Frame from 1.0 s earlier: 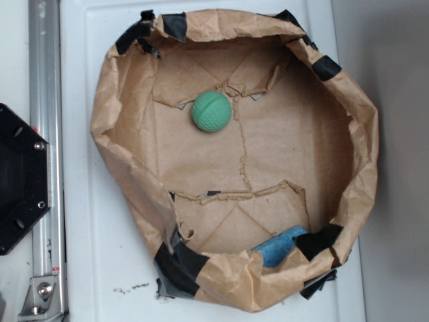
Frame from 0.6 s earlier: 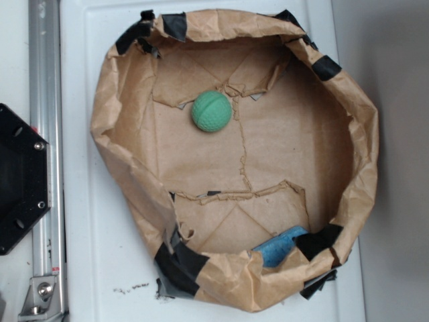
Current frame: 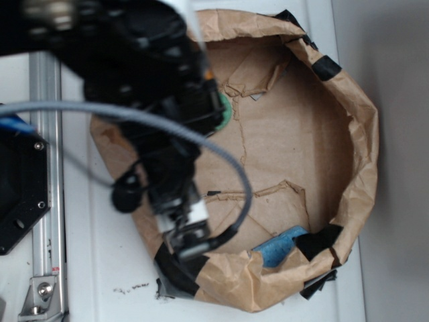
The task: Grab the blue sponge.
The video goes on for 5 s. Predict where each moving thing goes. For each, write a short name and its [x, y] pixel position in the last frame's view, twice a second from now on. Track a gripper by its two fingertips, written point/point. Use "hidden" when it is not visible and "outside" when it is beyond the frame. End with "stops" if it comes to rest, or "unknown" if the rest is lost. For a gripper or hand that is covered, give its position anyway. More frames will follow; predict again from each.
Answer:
blue sponge: [281, 250] [281, 250] [281, 250] [280, 250] [278, 250] [276, 251] [274, 250] [274, 248] [274, 248] [273, 248] [268, 247]
black robot gripper: [190, 247]/[198, 124] [233, 254]/[234, 146] [276, 261]/[270, 169] [294, 271]/[284, 187] [296, 281]/[282, 202] [290, 289]/[277, 216] [263, 289]/[256, 213] [250, 273]/[246, 191] [251, 252]/[248, 168] [261, 266]/[256, 187] [279, 280]/[270, 208]

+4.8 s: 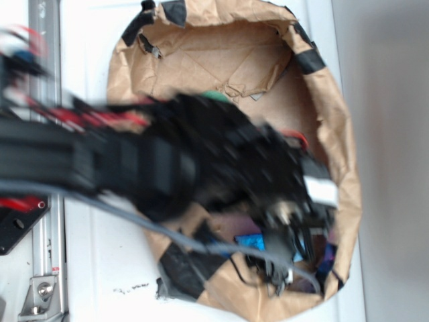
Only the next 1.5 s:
blue sponge: [269, 249] [266, 244] [256, 235] [225, 170]
black robot gripper: [277, 278]/[268, 205] [283, 281]/[272, 213] [266, 266]/[260, 216] [233, 203]/[230, 157]

